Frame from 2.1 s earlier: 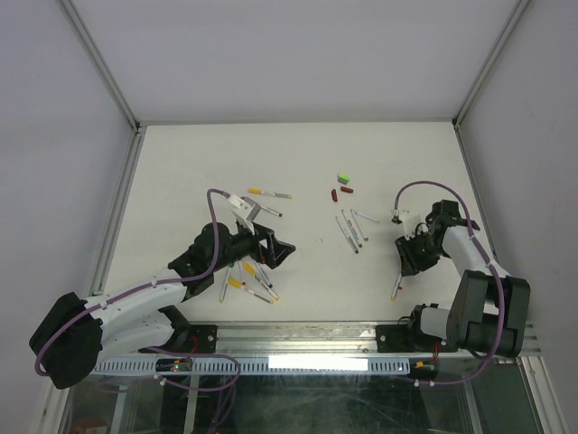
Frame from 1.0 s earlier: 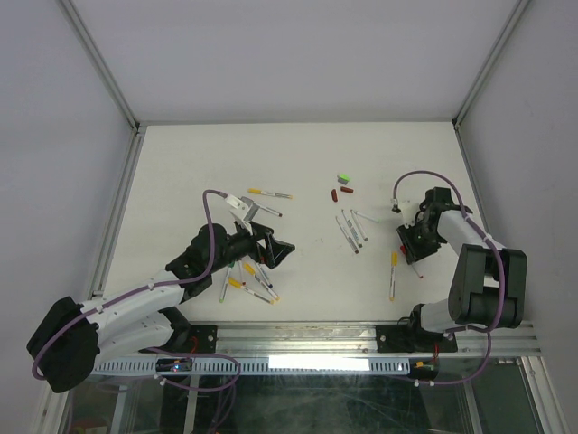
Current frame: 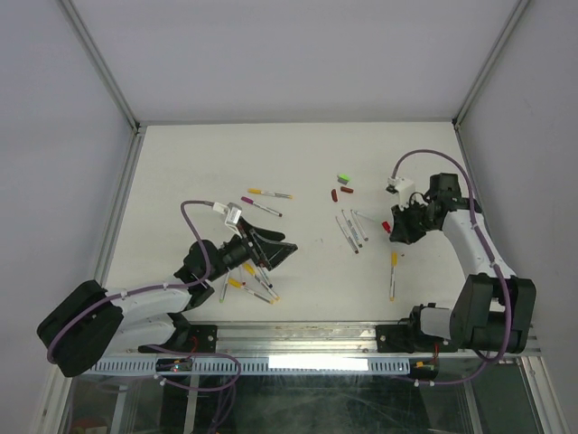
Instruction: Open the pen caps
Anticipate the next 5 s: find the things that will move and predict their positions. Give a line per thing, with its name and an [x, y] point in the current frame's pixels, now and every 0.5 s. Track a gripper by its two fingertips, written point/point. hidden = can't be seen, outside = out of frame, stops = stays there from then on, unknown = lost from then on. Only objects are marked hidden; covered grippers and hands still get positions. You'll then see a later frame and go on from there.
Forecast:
white marker with red tip: [395, 241] [357, 241] [345, 244] [345, 247] [344, 247] [342, 247] [342, 247] [341, 246] [340, 245] stops
red pen cap: [386, 226] [347, 227] [336, 230] [336, 235] [335, 235] [332, 235] [331, 235] [329, 234] [328, 233] [328, 230] [322, 224]
robot's left gripper: [284, 234]/[296, 245] [292, 232]/[304, 242] [316, 221]/[327, 230] [328, 223]/[339, 228] [329, 223]/[338, 223] [332, 226]/[336, 225] [333, 225]/[335, 225] [330, 224]/[332, 224] stops
robot's right gripper: [391, 238]/[391, 238] [348, 236]/[348, 236] [341, 241]/[341, 241] [340, 243]/[340, 243] [339, 243]/[339, 243] [337, 243]/[337, 243] [336, 248]/[338, 241] [332, 250]/[333, 247] [332, 248]/[332, 248] stops

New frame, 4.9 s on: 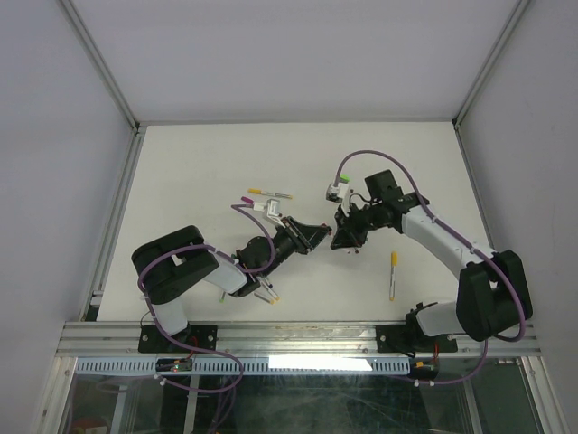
red pen cap: [326, 228] [295, 200] [269, 182] [258, 202] [256, 210] [264, 218] [281, 225] hidden hidden hidden hidden
robot's left gripper: [328, 227]/[330, 227] [312, 211]/[313, 211] [260, 171]/[261, 171] [255, 201]/[256, 201] [255, 206]/[256, 206] [263, 214]/[264, 213] [278, 222]/[280, 221] [308, 221]/[310, 221] [323, 216]/[325, 216] [319, 203]/[323, 203] [315, 201]/[324, 200]
robot's right gripper: [331, 245]/[332, 245] [323, 233]/[323, 233] [333, 253]/[333, 253] [339, 247]/[339, 247] [336, 241]/[341, 238] [334, 240]/[340, 235] [339, 231]/[346, 225] [350, 228]/[357, 221] [356, 225]/[364, 217] [358, 224]/[367, 216] [360, 223]/[369, 215]

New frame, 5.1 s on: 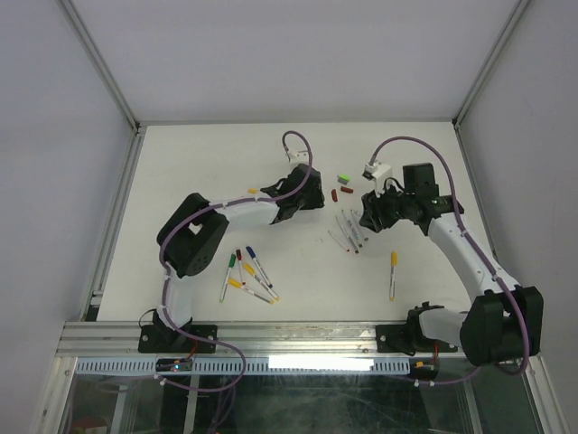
white marker with yellow tip: [393, 278] [393, 278] [393, 278] [393, 278] [394, 278] [397, 277] [401, 277] [404, 274] [405, 273] [392, 280] [384, 283]
yellow pen cap: [394, 259] [394, 259] [394, 259] [394, 259] [396, 260] hidden hidden hidden [389, 258] [374, 267] [364, 272]
robot's left gripper: [312, 199]/[323, 199] [287, 215]/[307, 219] [267, 225]/[291, 235] [264, 225]/[289, 236] [262, 227]/[288, 238] [262, 227]/[288, 238] [262, 227]/[288, 238] [262, 227]/[288, 238] [264, 226]/[289, 238] [276, 235]/[293, 250] [261, 225]/[280, 239]
robot's right gripper: [361, 222]/[370, 214] [365, 224]/[378, 209] [368, 251]/[381, 232] [382, 267]/[397, 250] [386, 271]/[399, 256] [390, 274]/[397, 265] [395, 270]/[398, 268] [398, 270]/[401, 267] [400, 268]/[400, 268] [387, 274]/[387, 274] [373, 285]/[373, 285]

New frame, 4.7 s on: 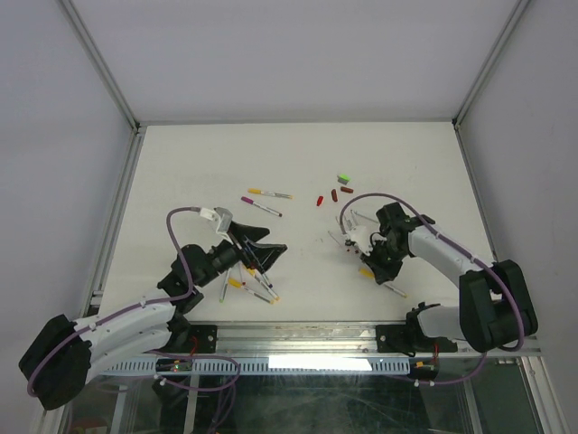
white marker with yellow tip: [385, 284] [383, 282] [381, 280] [378, 278] [374, 274] [364, 262] [361, 261] [359, 260] stops
yellow pen cap: [366, 272] [363, 272] [360, 271] [359, 269] [356, 263] [348, 250] [346, 249] [345, 248] hidden hidden hidden
robot's left gripper: [268, 229]/[285, 244] [261, 227]/[280, 239] [260, 226]/[279, 237] [266, 234]/[282, 242] [279, 239]/[290, 244] [291, 239]/[303, 242] [308, 235]/[322, 235] [326, 238]/[339, 237] [340, 235]/[349, 232] [348, 242]/[353, 240] [346, 240]/[347, 240]
robot's right gripper: [378, 281]/[378, 281] [373, 284]/[373, 283] [375, 279]/[377, 275] [374, 278]/[374, 278] [367, 270]/[367, 270] [357, 258]/[357, 258] [355, 259]/[355, 259] [354, 257]/[354, 257] [354, 257]/[354, 257] [354, 255]/[354, 255] [351, 260]/[356, 250]

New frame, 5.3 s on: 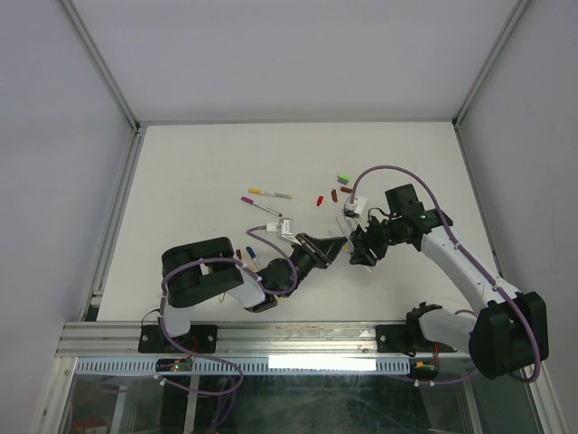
white marker with red tip: [339, 241] [339, 241] [339, 241] [339, 241] hidden [342, 238] [348, 234] stops
white marker with yellow tip: [358, 256] [353, 254] [352, 260] [344, 261] [337, 252] [336, 242] stops
yellow pen cap: [345, 245] [325, 230] [270, 195] [266, 227] [266, 233] [266, 234] [269, 237] [284, 231] hidden [309, 211] [307, 209]
robot's left gripper: [344, 238]/[345, 238] [318, 208]/[320, 208] [264, 187]/[265, 187] [266, 220]/[267, 220] [266, 226]/[268, 226] [266, 226]/[268, 225] [268, 228]/[270, 228] [282, 230]/[283, 230] [301, 217]/[303, 217] [304, 209]/[309, 208] [304, 205]/[313, 204]
robot's right gripper: [350, 260]/[355, 250] [349, 255]/[349, 255] [349, 261]/[349, 261] [339, 263]/[339, 263] [332, 257]/[332, 256] [334, 245]/[335, 244] [336, 241]/[342, 236] [334, 240]/[340, 235] [347, 229]/[354, 222] [354, 227]/[362, 220] [356, 227]/[364, 220]

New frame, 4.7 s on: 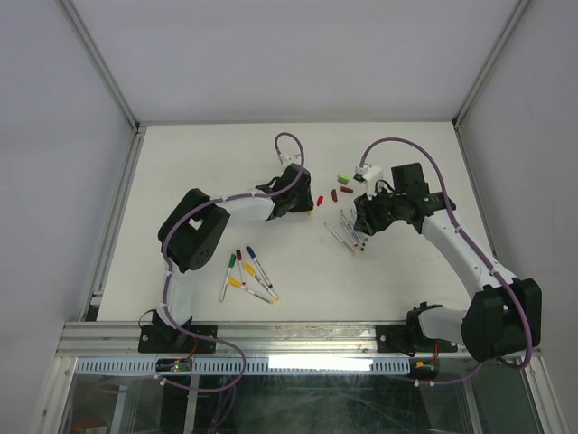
white marker with magenta cap: hidden hidden hidden [261, 207] [261, 207] [261, 207] [261, 207] [261, 208] [258, 210] [262, 221] [277, 238]
robot's left gripper: [305, 205]/[312, 204] [299, 202]/[312, 202] [275, 215]/[293, 218] [254, 223]/[280, 225] [244, 223]/[270, 216] [251, 208]/[271, 199] [253, 209]/[270, 202] [253, 210]/[266, 206] [257, 210]/[259, 209] [254, 226]/[256, 225] [277, 239]/[279, 238]
robot's right gripper: [355, 227]/[364, 220] [355, 228]/[364, 220] [353, 229]/[361, 220] [336, 229]/[341, 213] [336, 238]/[341, 224] [338, 236]/[343, 221] [338, 237]/[344, 222] [338, 237]/[344, 222] [338, 237]/[344, 222] [330, 243]/[336, 230] [315, 253]/[320, 247]

